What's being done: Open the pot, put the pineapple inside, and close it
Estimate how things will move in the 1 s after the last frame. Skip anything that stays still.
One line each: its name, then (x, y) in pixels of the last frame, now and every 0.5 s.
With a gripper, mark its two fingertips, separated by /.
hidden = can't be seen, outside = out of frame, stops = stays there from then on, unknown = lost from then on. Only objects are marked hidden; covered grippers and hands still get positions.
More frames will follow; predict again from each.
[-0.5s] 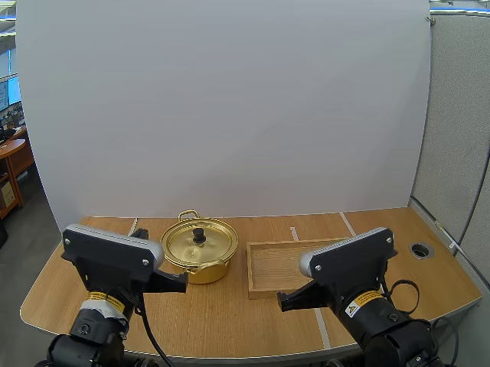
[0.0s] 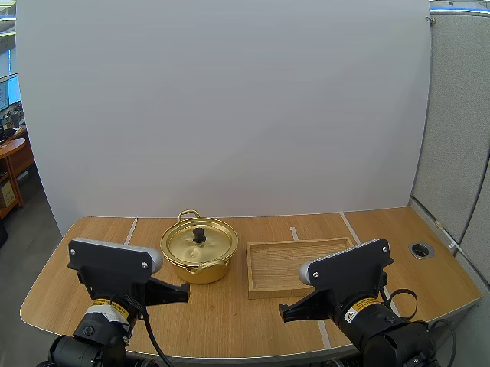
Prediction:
robot's left gripper: (148, 247)/(148, 247) (145, 263)/(145, 262) (145, 263)/(145, 263)

